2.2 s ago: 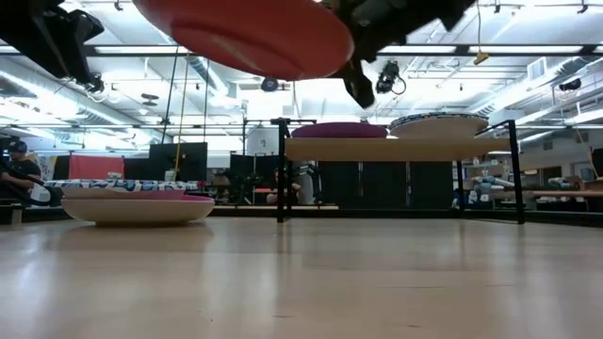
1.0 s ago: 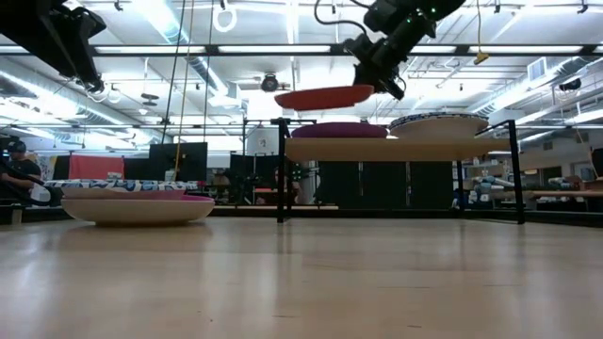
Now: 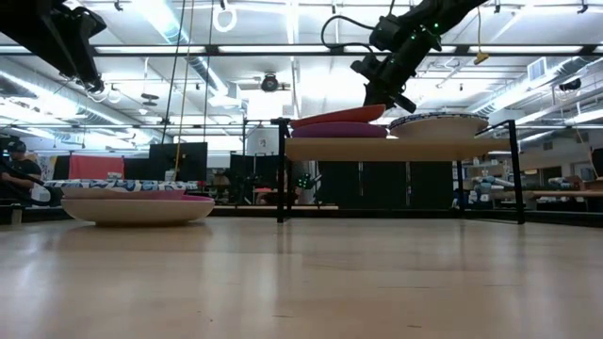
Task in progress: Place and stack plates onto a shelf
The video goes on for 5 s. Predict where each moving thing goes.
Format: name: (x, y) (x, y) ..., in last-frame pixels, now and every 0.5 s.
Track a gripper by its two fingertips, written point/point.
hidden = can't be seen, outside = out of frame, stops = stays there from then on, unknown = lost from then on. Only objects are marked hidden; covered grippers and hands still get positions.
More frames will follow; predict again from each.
robot's left gripper: (94, 79)/(74, 74) (94, 79)/(74, 74) (94, 79)/(74, 74) (94, 80)/(74, 74) (94, 80)/(74, 74) (94, 80)/(74, 74) (84, 82)/(63, 74) (88, 94)/(68, 91) (106, 105)/(91, 106) (115, 131)/(106, 138) (135, 157)/(128, 163)
robot's right gripper: (359, 118)/(360, 119) (357, 116)/(358, 117) (354, 114)/(359, 118) (353, 113)/(362, 119) (354, 114)/(366, 121) (354, 114)/(366, 121) (353, 114)/(366, 121) (350, 112)/(362, 120) stops

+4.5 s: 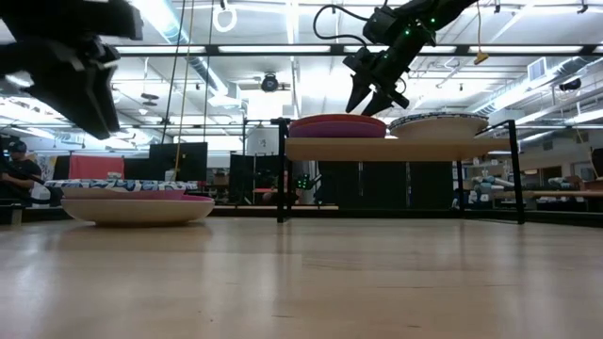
white plate with blue patterned rim: (123, 191) (123, 191) (123, 191) (123, 191) (124, 191) (127, 190) (129, 182) (143, 166) (174, 144) (222, 114) (248, 89)
robot's left gripper: (115, 131)/(106, 138) (135, 157)/(128, 163) (149, 168)/(147, 169) (153, 179)/(152, 182) (151, 195)/(150, 200) (145, 196)/(144, 197) (138, 189)/(138, 190) (152, 152)/(152, 152) (185, 117)/(185, 116) (226, 82)/(226, 81) (249, 57)/(249, 55)
robot's right gripper: (346, 110)/(358, 118) (346, 110)/(358, 118) (346, 110)/(358, 118) (346, 110)/(358, 118) (346, 110)/(358, 118) (345, 110)/(357, 118) (336, 102)/(347, 113) (321, 89)/(333, 104) (310, 76)/(324, 94) (297, 52)/(313, 75) (292, 39)/(310, 64)

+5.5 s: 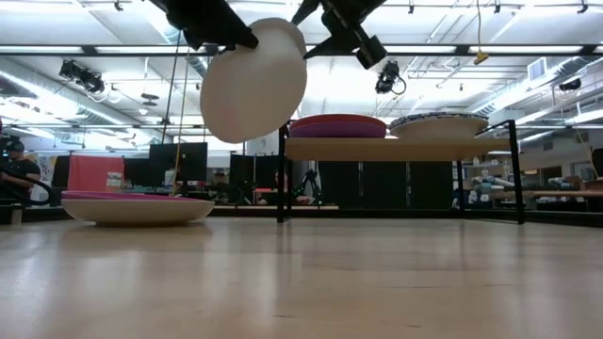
white plate with blue patterned rim: (253, 81) (250, 73) (245, 73) (242, 71) (248, 74) (254, 77) (285, 52) (353, 36) (408, 50) (423, 67) (422, 82)
robot's left gripper: (256, 47)/(256, 46) (261, 39)/(261, 38) (261, 40)/(261, 38) (261, 39)/(262, 38) (261, 39)/(262, 37) (262, 41)/(263, 31) stops
robot's right gripper: (286, 33)/(303, 57) (289, 37)/(300, 54) (292, 42)/(296, 49) (294, 46)/(294, 46) (294, 47)/(294, 47) (295, 51)/(295, 51) (322, 15)/(322, 15) outside (434, 15)/(434, 15) (462, 36)/(462, 36) (464, 62)/(464, 62)

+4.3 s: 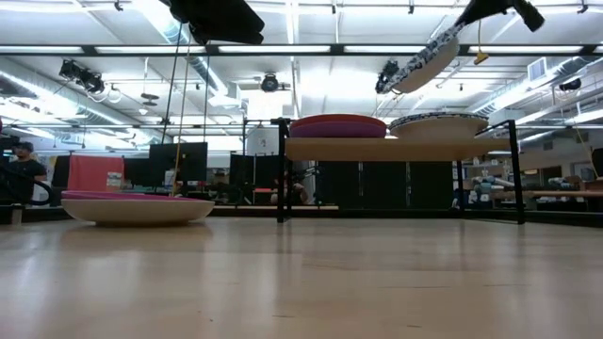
white plate with blue patterned rim: (423, 60) (422, 76) (421, 91) (420, 105) (423, 101) (425, 100) (427, 102) (430, 106) (432, 110) (434, 114) (435, 118)
robot's right gripper: (455, 27)/(455, 27) (463, 58)/(463, 58) (460, 73)/(460, 73) (456, 86)/(456, 86) (457, 82)/(457, 82) (461, 80)/(462, 81) (461, 79)/(462, 82) (460, 80)/(465, 90) (458, 77)/(471, 93) (457, 99)/(473, 111) (459, 89)/(475, 100)

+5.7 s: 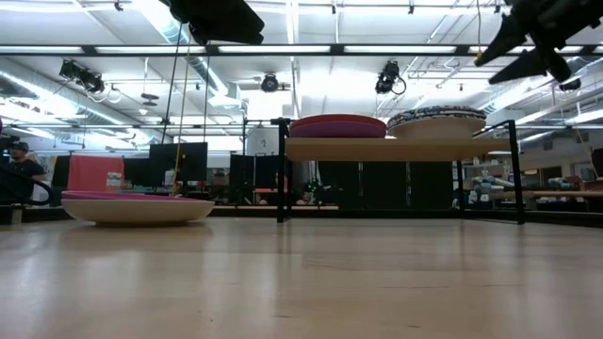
robot's left gripper: (262, 40)/(262, 28) (260, 43)/(260, 32) (236, 70)/(235, 61) (183, 103)/(185, 99) (153, 129)/(159, 127) (146, 152)/(154, 151) (138, 178)/(145, 177) (132, 193)/(139, 194) (130, 200)/(135, 200) (131, 200)/(133, 200) (129, 198)/(129, 198)
robot's right gripper: (475, 69)/(488, 84) (447, 49)/(455, 74) (409, 16)/(409, 52) (375, 31)/(374, 73) (342, 74)/(344, 112) (336, 94)/(338, 129) stops

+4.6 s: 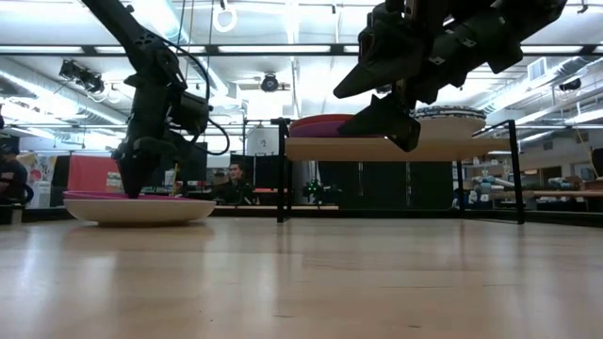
magenta plate: (139, 201) (139, 200) (131, 188) (138, 171) (149, 154) (165, 145) (176, 133) (180, 128) stops
robot's left gripper: (131, 200)/(132, 200) (127, 196)/(127, 196) (125, 176)/(125, 176) (128, 156)/(128, 156) (133, 151)/(133, 150) (147, 147)/(147, 147) (163, 140)/(163, 140) stops
robot's right gripper: (335, 96)/(338, 132) (335, 96)/(338, 132) (335, 96)/(338, 132) (335, 96)/(338, 132) (318, 98)/(329, 129) (305, 73)/(318, 105) (307, 74)/(320, 106) (306, 61)/(319, 95) (246, 66)/(264, 99) (249, 78)/(266, 101) (260, 103)/(278, 122)

